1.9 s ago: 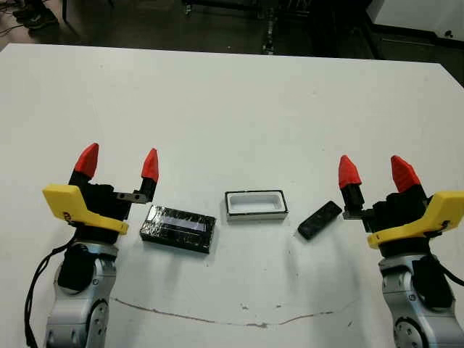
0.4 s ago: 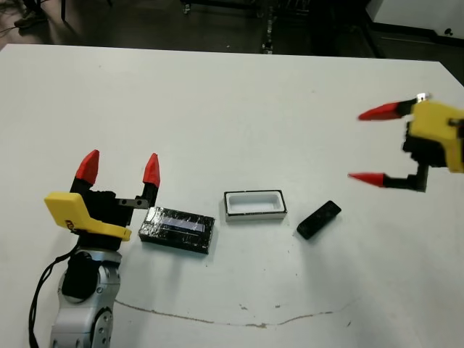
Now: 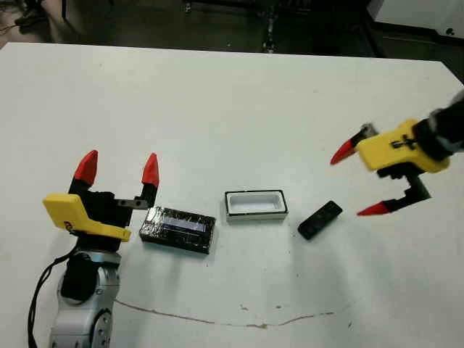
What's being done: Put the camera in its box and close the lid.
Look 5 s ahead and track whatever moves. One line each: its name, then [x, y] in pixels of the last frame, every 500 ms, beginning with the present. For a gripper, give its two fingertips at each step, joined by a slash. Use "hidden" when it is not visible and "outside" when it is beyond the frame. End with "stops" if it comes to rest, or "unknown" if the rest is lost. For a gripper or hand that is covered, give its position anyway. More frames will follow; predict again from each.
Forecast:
small black camera: [320, 220] [320, 220] [320, 220] [320, 220] [321, 222] [320, 205] [316, 181] [302, 155] [275, 162] [267, 173] [261, 183]
right gripper: [357, 215]/[331, 164] [345, 236]/[312, 194] [334, 239]/[300, 199] [326, 239]/[301, 209] [320, 240]/[306, 221] [312, 218]/[304, 202] [303, 189]/[300, 172] [287, 161]/[291, 141] [261, 165]/[266, 146] [254, 176]/[257, 157] [248, 186]/[250, 167]

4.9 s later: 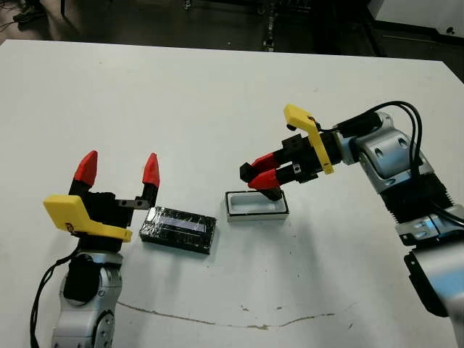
small black camera: [261, 182] [259, 187] [258, 191] [259, 195] [259, 196] [259, 197] [258, 198] [256, 200] stops
right gripper: [248, 185]/[250, 166] [246, 191]/[247, 172] [245, 197]/[245, 177] [246, 201]/[246, 182] [247, 203]/[246, 184] [247, 206]/[246, 187] [246, 207]/[245, 189] [243, 208]/[241, 190] [248, 213]/[245, 186] [254, 217]/[249, 183] [258, 196]/[257, 157]

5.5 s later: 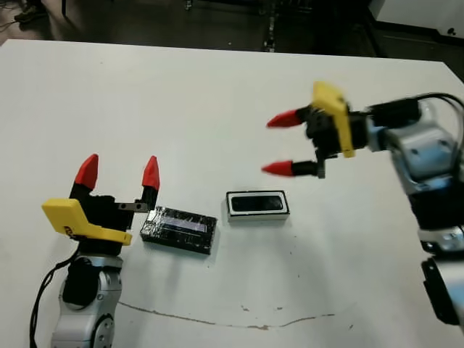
left gripper: [96, 154]/[154, 156] [107, 147]/[153, 161] [125, 136]/[152, 171] [143, 125]/[151, 181] [163, 150]/[151, 209] [173, 181]/[152, 237] [177, 199]/[155, 254] [183, 199]/[163, 253] [188, 200]/[172, 251] stops
right gripper: [262, 169]/[267, 125] [295, 150]/[316, 118] [319, 163]/[333, 143] [343, 176]/[350, 169] [352, 181]/[357, 179] stops

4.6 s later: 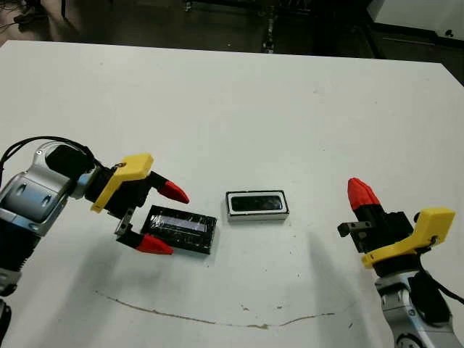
glossy black box lid: [178, 229] [178, 229] [178, 229] [178, 229] [181, 225] [186, 218] [189, 197] [199, 186] [221, 190] [232, 195] [236, 197]
left gripper: [188, 202]/[173, 252] [188, 204]/[173, 254] [187, 205]/[173, 254] [184, 207]/[169, 255] [181, 202]/[175, 243] [179, 202]/[178, 235] [179, 183]/[184, 214] [186, 175]/[196, 203] [206, 180]/[218, 208] [218, 186]/[229, 213] [222, 189]/[233, 216]

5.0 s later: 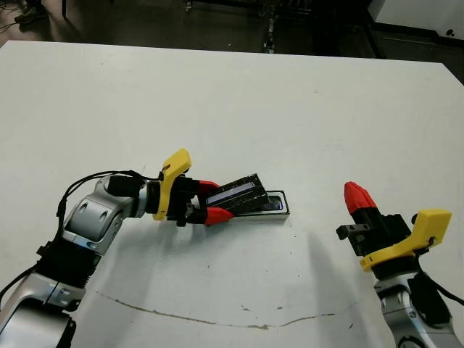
glossy black box lid: [236, 197] [243, 198] [250, 202] [258, 203] [263, 202] [266, 203] [266, 205] [264, 205] [256, 204] stops
left gripper: [222, 189]/[233, 216] [228, 188]/[239, 217] [240, 188]/[249, 219] [248, 189]/[256, 220] [256, 189]/[266, 221] [260, 189]/[270, 222] [266, 189]/[273, 226] [268, 184]/[275, 229] [258, 183]/[267, 228] [219, 183]/[231, 225] [177, 163]/[198, 200]

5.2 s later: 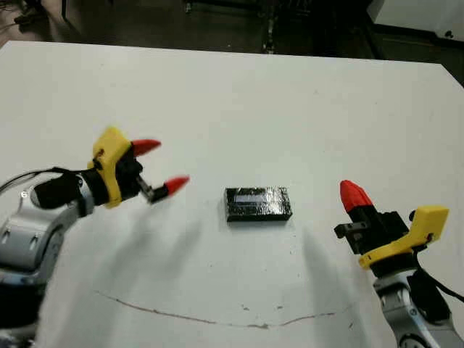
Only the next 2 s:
left gripper: [161, 144]/[189, 178] [211, 139]/[234, 156] [239, 160]/[252, 169] [249, 187]/[253, 191] [241, 191]/[244, 193]

